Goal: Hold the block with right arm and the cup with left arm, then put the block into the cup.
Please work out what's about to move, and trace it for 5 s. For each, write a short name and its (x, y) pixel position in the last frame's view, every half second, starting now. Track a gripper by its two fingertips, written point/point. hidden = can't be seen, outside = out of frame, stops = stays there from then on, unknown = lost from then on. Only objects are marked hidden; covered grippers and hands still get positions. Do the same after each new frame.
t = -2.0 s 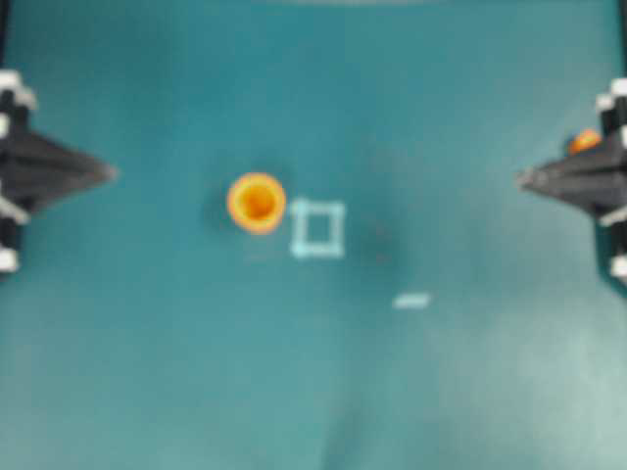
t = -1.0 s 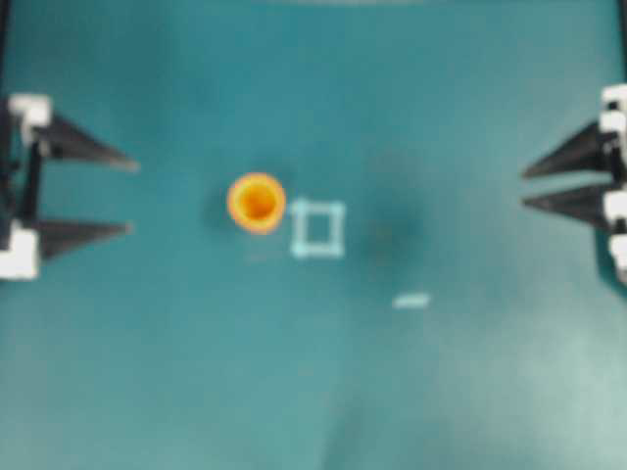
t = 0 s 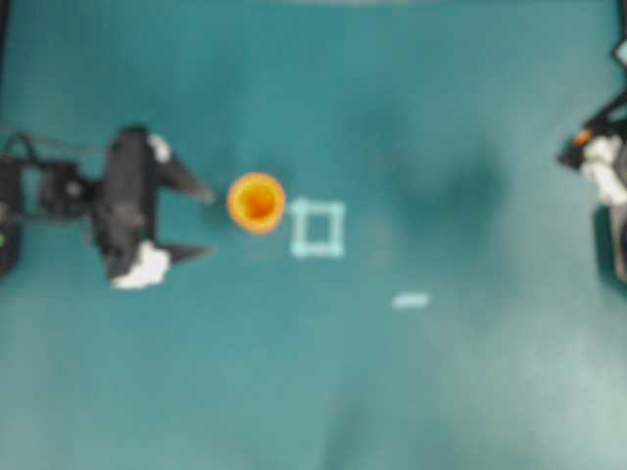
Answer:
orange cup: (257, 203) (257, 203) (258, 203) (269, 207) (317, 212) (329, 212) (329, 212) stops
orange block: (585, 146) hidden hidden (585, 146) hidden (585, 146) hidden (585, 146) hidden (428, 115) (361, 176)
robot's left gripper: (214, 191)/(213, 258) (236, 191)/(239, 254) (269, 178)/(276, 239) (279, 195)/(283, 242) (333, 200)/(336, 250) (337, 200)/(340, 250) stops
robot's right gripper: (549, 165)/(587, 119) (554, 155)/(598, 110) (556, 155)/(600, 109) (561, 160)/(604, 114) (565, 154)/(613, 117) (569, 159)/(619, 124) (564, 160)/(613, 125) (550, 163)/(597, 128) (544, 153)/(577, 129) (418, 127)/(441, 94) (348, 199)/(364, 157)

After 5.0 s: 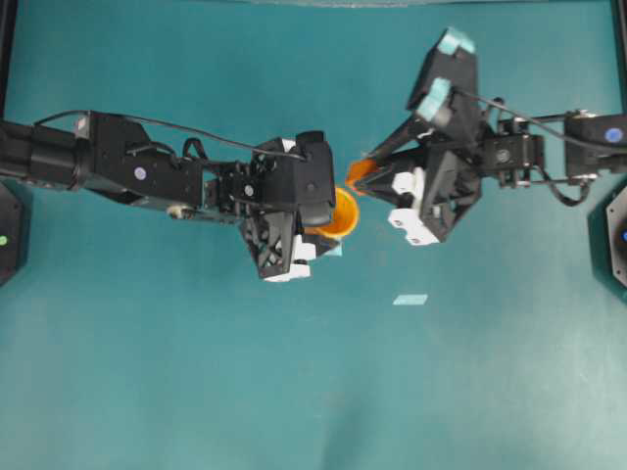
orange block: (362, 175) (344, 185) (343, 186) (340, 199) (337, 212) stops
robot's left gripper: (339, 201)/(341, 249) (357, 196)/(359, 245) (341, 197)/(343, 246) (348, 195)/(350, 244) stops
robot's right gripper: (350, 197)/(366, 155) (329, 211)/(344, 168) (332, 210)/(348, 167) (332, 212)/(348, 165) (330, 217)/(350, 160) (330, 217)/(350, 160) (326, 215)/(346, 157) (330, 207)/(350, 147) (325, 204)/(345, 143) stops

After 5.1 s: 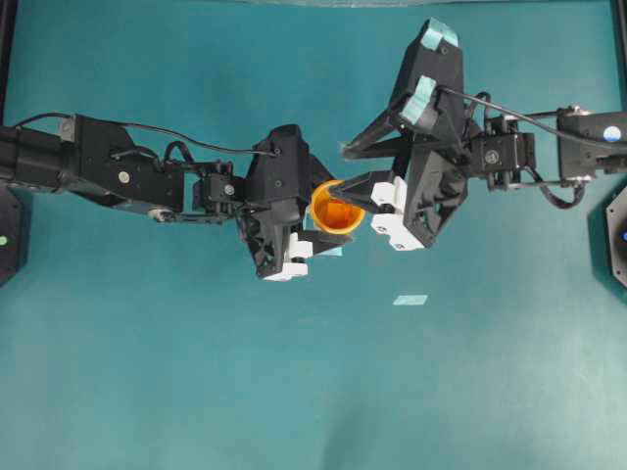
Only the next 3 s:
robot's right gripper: (325, 204)/(345, 143) (325, 205)/(345, 143) (324, 194)/(345, 131) (319, 189)/(340, 125) stops

